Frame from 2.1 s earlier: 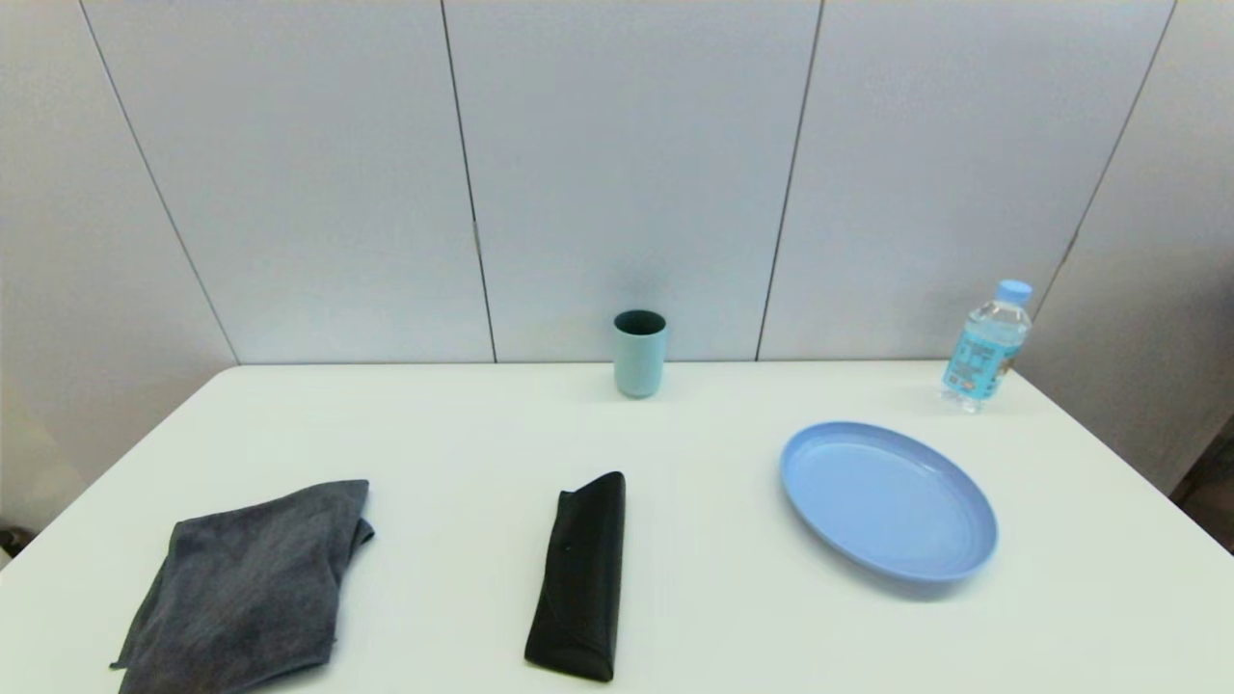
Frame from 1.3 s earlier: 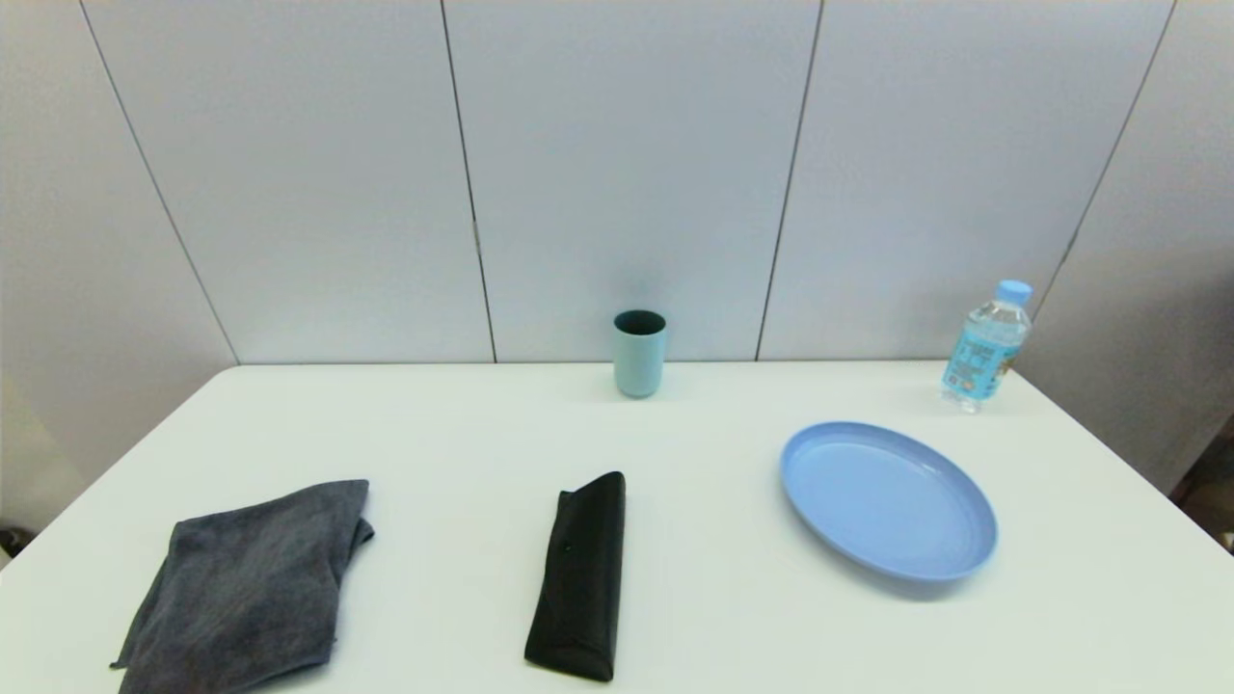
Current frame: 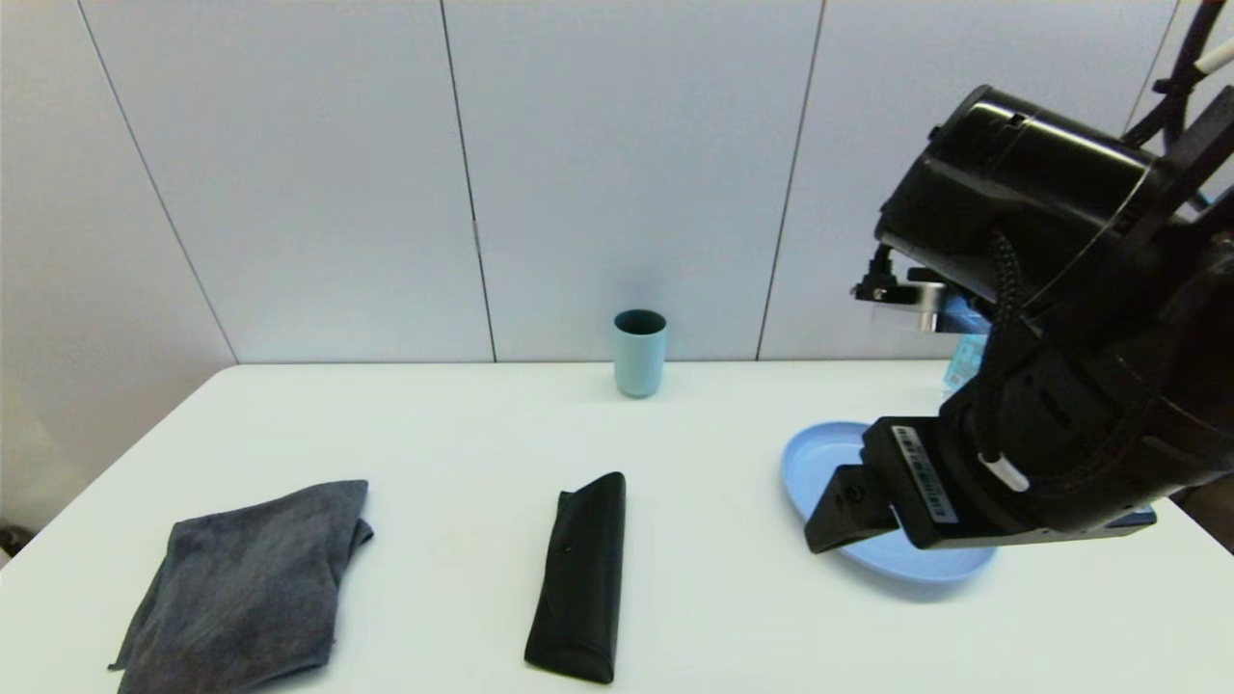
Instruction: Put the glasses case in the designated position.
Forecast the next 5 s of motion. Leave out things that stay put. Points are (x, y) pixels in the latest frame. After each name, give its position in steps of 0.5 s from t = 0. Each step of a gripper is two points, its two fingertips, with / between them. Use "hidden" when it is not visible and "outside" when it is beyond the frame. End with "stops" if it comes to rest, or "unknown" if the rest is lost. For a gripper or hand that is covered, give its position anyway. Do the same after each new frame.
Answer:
black glasses case: (580, 576) (580, 576) (580, 576) (580, 576) (580, 576) (580, 576) (580, 576) (580, 576) (602, 572) (632, 574) (770, 513)
black robot gripper: (810, 547)/(943, 509) (702, 556)/(852, 526) (594, 565)/(762, 544) (532, 554)/(683, 538) (525, 546)/(662, 532) (526, 541)/(651, 529) (544, 546)/(659, 532) (544, 552)/(647, 540) (568, 552)/(643, 543) (596, 553)/(661, 545) (724, 494)/(790, 484)

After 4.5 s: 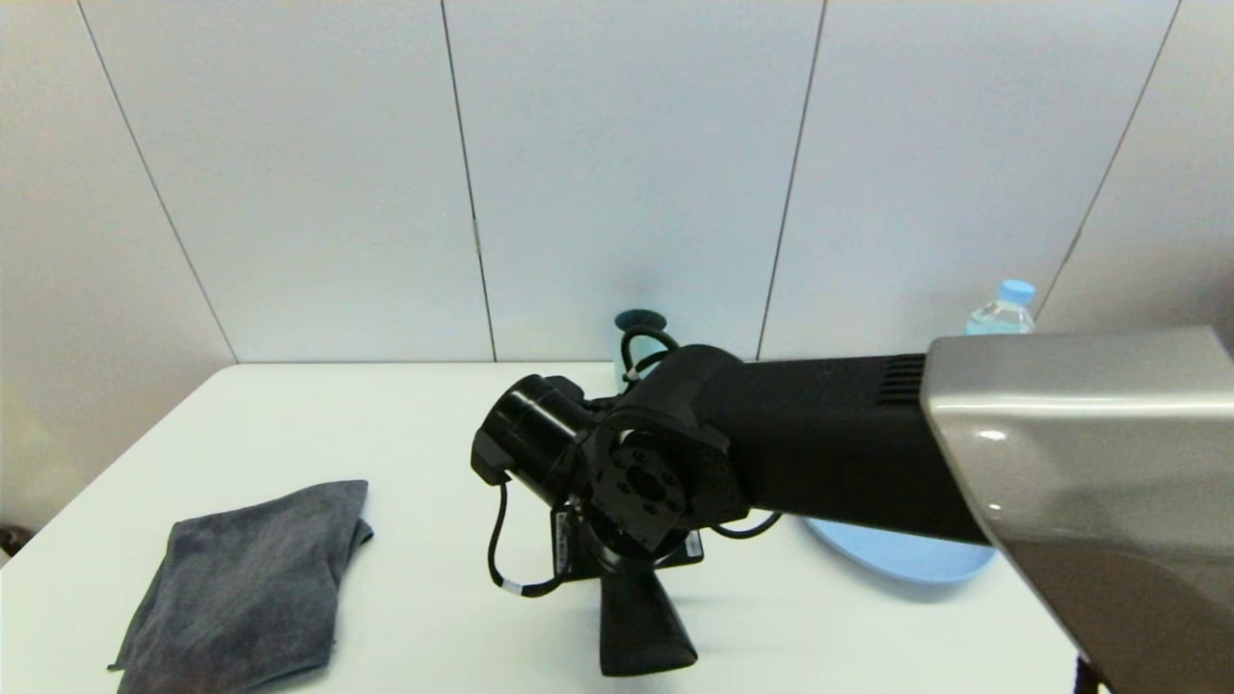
black glasses case: (634, 574) (780, 509) (1008, 471) (1133, 473) (1141, 484) (1114, 561) (1078, 628) (1028, 668) (994, 688) stops
black robot gripper: (598, 553)/(663, 546) (733, 490)/(799, 480) (940, 455)/(997, 433) (1072, 477)/(1119, 437) (1113, 520)/(1151, 465) (1100, 600)/(1128, 538) (1076, 669)/(1095, 599) (1028, 692)/(1034, 626) (1002, 692)/(998, 614) (1024, 658)/(1048, 552) outside

